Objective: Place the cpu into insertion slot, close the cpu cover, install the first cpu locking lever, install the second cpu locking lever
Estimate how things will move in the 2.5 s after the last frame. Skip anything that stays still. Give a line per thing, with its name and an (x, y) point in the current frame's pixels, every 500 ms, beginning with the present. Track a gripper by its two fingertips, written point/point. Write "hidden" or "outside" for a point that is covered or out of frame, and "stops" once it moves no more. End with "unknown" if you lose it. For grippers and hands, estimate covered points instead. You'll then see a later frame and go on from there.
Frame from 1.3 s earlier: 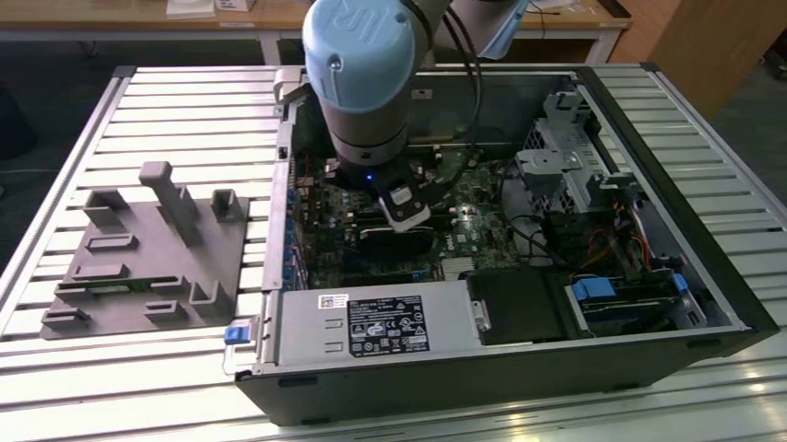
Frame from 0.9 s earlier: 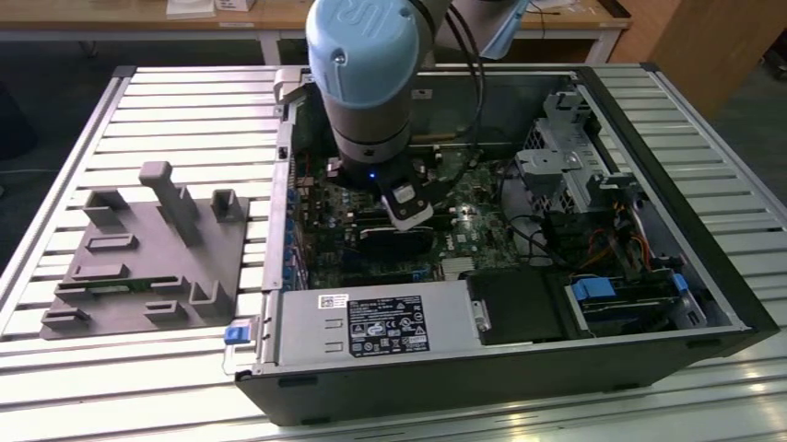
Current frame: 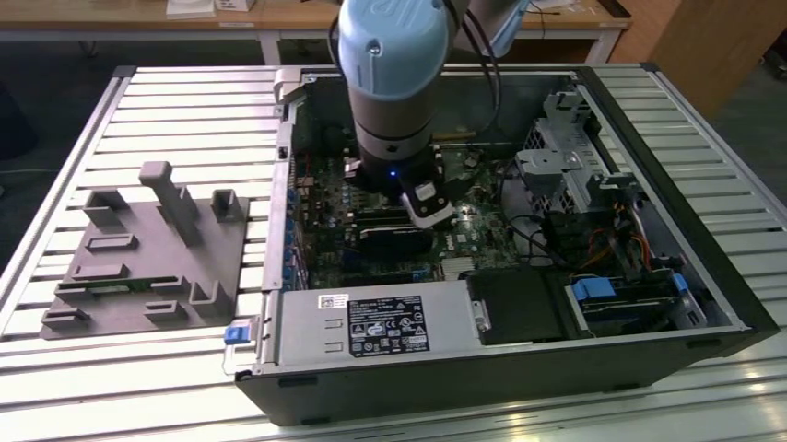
gripper: (396, 205)/(396, 205) (401, 204)/(400, 204) (403, 200)/(402, 200) (403, 193)/(402, 193) stops

